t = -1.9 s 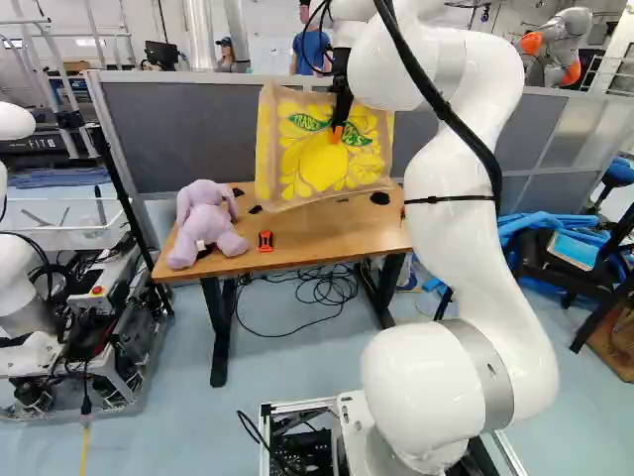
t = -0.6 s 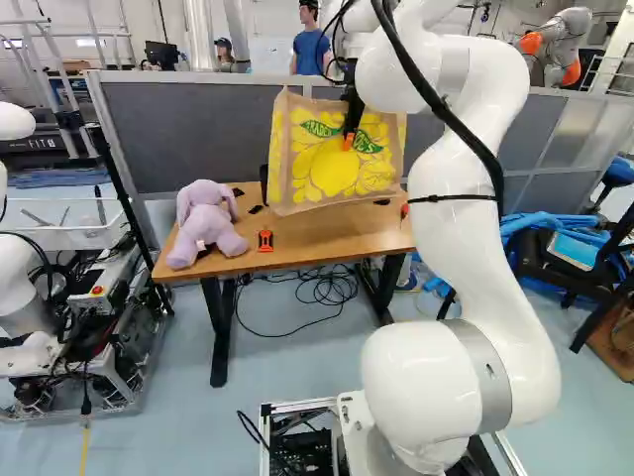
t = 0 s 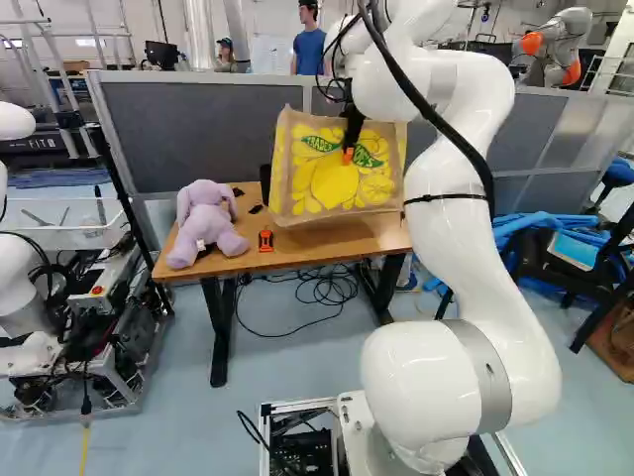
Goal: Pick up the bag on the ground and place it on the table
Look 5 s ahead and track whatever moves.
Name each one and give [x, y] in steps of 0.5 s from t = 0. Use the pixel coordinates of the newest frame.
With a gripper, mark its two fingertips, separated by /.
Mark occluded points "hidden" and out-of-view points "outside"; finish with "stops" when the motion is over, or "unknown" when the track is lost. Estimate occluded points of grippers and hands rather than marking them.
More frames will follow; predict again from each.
yellow lemon-print Trader Joe's bag: [337, 167] [338, 174] [338, 182] [339, 189] [341, 196] [342, 199] [342, 199] [342, 199] [342, 199] [342, 198] [341, 190]
robot's right gripper: [345, 166]/[346, 166] [345, 177]/[346, 177] [345, 186]/[346, 186] [344, 187]/[347, 187] [338, 180]/[356, 183] [338, 169]/[358, 172] [340, 157]/[360, 162] [341, 145]/[362, 151] [342, 138]/[363, 145] stops

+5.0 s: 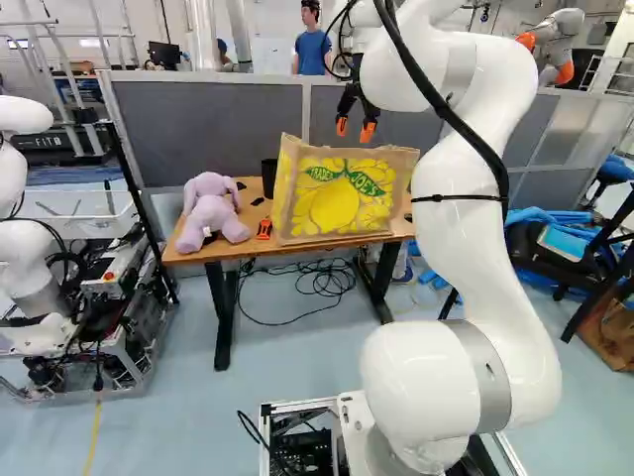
yellow lemon-print Trader Joe's bag: [341, 190] [338, 183] [336, 178] [333, 172] [331, 167] stops
robot's right gripper: [342, 138]/[363, 145] [342, 138]/[363, 145] [342, 138]/[363, 145] [342, 138]/[363, 145] [342, 138]/[363, 145] [341, 138]/[363, 145] [340, 140]/[362, 149] [338, 143]/[361, 155] [335, 147]/[360, 164] [332, 154]/[359, 173] [330, 162]/[360, 183]

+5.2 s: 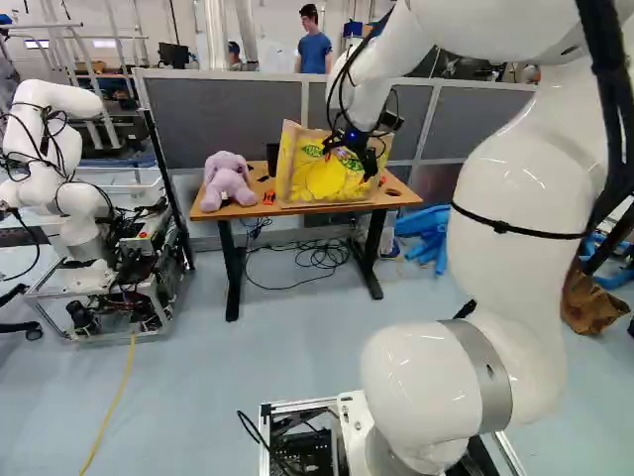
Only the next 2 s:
robot's right gripper: [329, 166]/[360, 186] [328, 176]/[362, 194] [327, 187]/[364, 200] [327, 197]/[366, 205] [328, 206]/[369, 209]

